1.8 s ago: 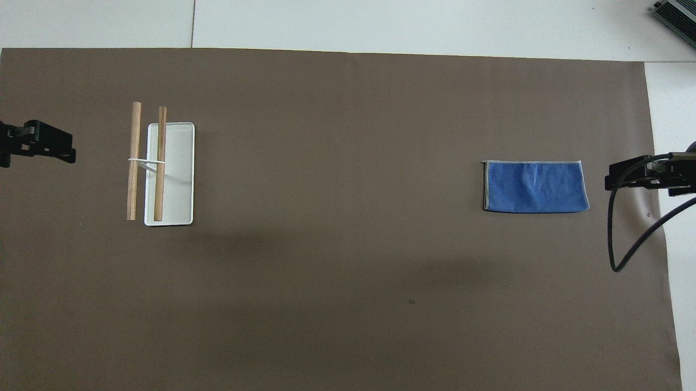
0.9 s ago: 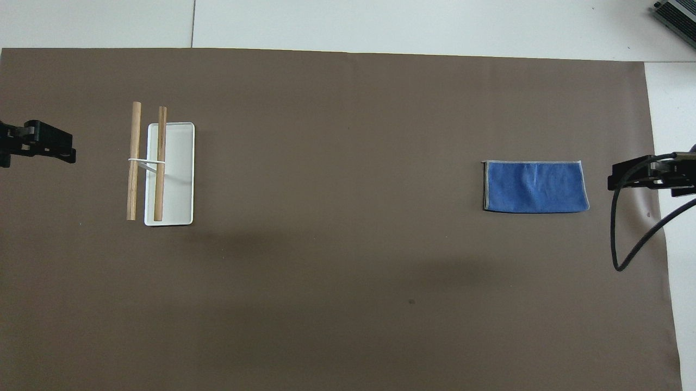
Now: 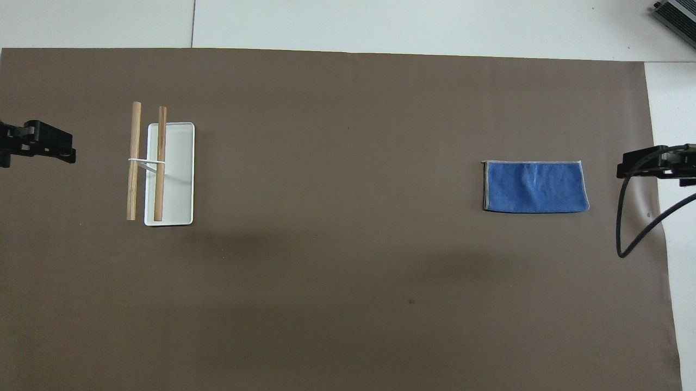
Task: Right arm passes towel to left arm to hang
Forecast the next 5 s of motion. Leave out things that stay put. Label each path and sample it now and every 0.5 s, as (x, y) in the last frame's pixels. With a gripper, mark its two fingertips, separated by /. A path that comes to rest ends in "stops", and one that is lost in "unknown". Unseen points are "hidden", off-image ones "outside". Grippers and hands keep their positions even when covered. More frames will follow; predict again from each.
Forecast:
blue towel: (535, 187) (535, 187) (535, 187) (535, 187) (535, 187) (535, 187) (535, 187) (535, 186) (534, 185) (529, 183) (523, 175)
robot's left gripper: (68, 156)/(6, 160) (68, 156)/(6, 160) (68, 156)/(6, 160) (68, 156)/(6, 160) (67, 156)/(5, 160) (67, 156)/(5, 160) (68, 155)/(6, 159) (79, 146)/(18, 148) (91, 146)/(31, 147) (84, 147)/(23, 149) (85, 148)/(23, 150)
robot's right gripper: (682, 179)/(623, 172) (673, 172)/(617, 166) (638, 174)/(588, 168) (608, 173)/(565, 169) (591, 180)/(552, 177) (573, 184)/(535, 182) (567, 185)/(531, 182) (567, 185)/(531, 183) (556, 184)/(538, 183) (548, 181)/(542, 181) (548, 167)/(546, 167)

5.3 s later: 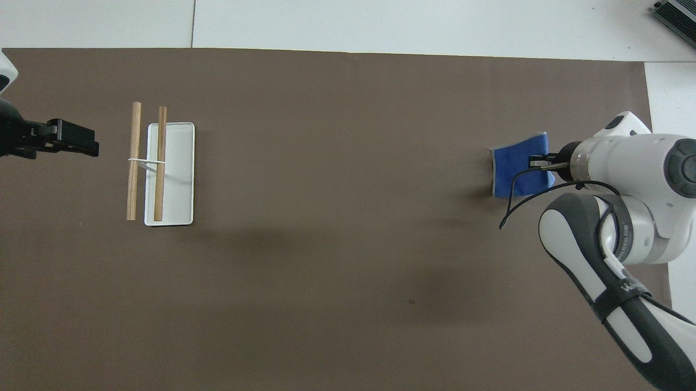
blue towel: (522, 167) (475, 165) (431, 165) (395, 175) (362, 185) (343, 196) (332, 208) (352, 197) (363, 195) (341, 203) (322, 214)
robot's left gripper: (92, 148)/(32, 151) (126, 139)/(80, 157) (188, 134)/(157, 171) (247, 140)/(237, 189) (283, 159)/(284, 209) (295, 178)/(304, 226) (291, 180)/(309, 227) (284, 200)/(299, 246) (278, 204)/(293, 250) stops
robot's right gripper: (538, 160)/(536, 160) (484, 160)/(482, 160) (430, 161)/(428, 161) (397, 170)/(395, 169) (361, 179)/(360, 178) (345, 186)/(344, 185) (332, 201)/(331, 200) (348, 193)/(347, 193) (364, 190)/(362, 190) (341, 196)/(340, 195) (320, 206)/(319, 205)

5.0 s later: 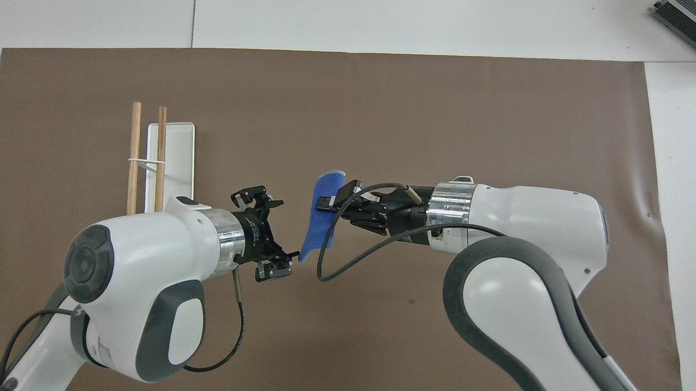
blue towel: (322, 214) (317, 214) (330, 196) (315, 201) (307, 204) (307, 203) (310, 200) (299, 198) (278, 196) (212, 170) (172, 159)
robot's left gripper: (278, 204)/(293, 250) (278, 204)/(293, 250) (278, 204)/(293, 250) (279, 203)/(294, 249) (279, 203)/(296, 249) (287, 215)/(294, 234) (290, 215)/(290, 216) (286, 199)/(287, 200) (258, 181)/(258, 182) (190, 154)/(189, 155) (155, 111)/(154, 112)
robot's right gripper: (320, 206)/(319, 205) (314, 205)/(313, 204) (331, 185)/(330, 183) (317, 191)/(316, 189) (306, 196)/(305, 195) (306, 195)/(305, 194) (310, 195)/(305, 188) (330, 203)/(309, 177) (402, 191)/(373, 163) (482, 207)/(443, 188) (521, 200)/(474, 186)

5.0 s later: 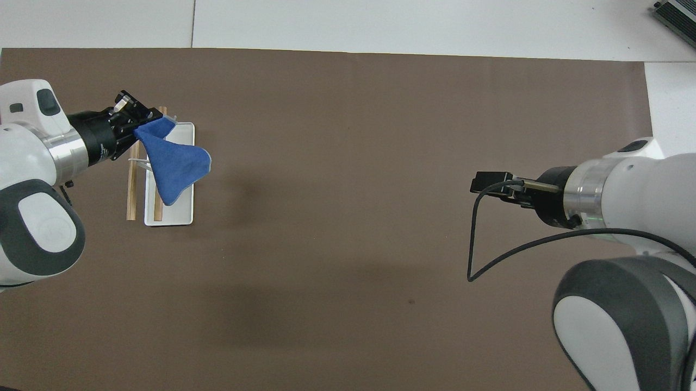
blue towel: (173, 161) (163, 128) (163, 137) (154, 135) (142, 128) (138, 126) (143, 135) (145, 143) (146, 147) stops
robot's left gripper: (155, 113)/(155, 114) (134, 78)/(133, 79) (143, 98)/(142, 99) (115, 91)/(114, 92) (95, 91)/(94, 92) (90, 84)/(89, 85) (98, 99)/(97, 100) (105, 134)/(105, 135) (112, 142)/(106, 154) (107, 136)/(88, 166) (78, 158)/(45, 183)
robot's right gripper: (519, 200)/(473, 186) (585, 183)/(531, 168) (626, 181)/(566, 167) (634, 189)/(573, 179) (643, 189)/(582, 185) (652, 188)/(590, 185) stops

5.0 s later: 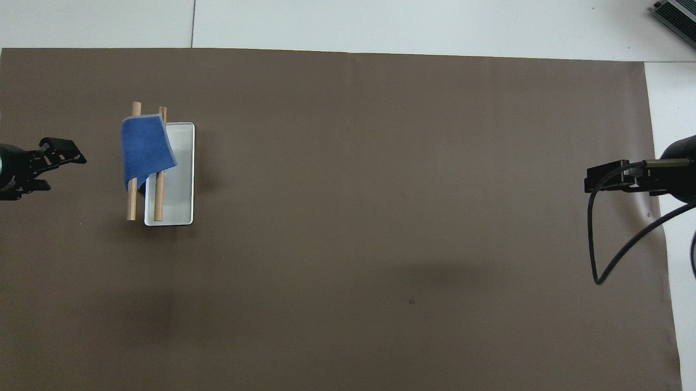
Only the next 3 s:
robot's left gripper: (79, 158)/(45, 183) (59, 146)/(18, 172) (61, 167)/(6, 189) (81, 183)/(20, 196) (89, 174)/(30, 184) (115, 178)/(58, 185) (101, 158)/(46, 171)

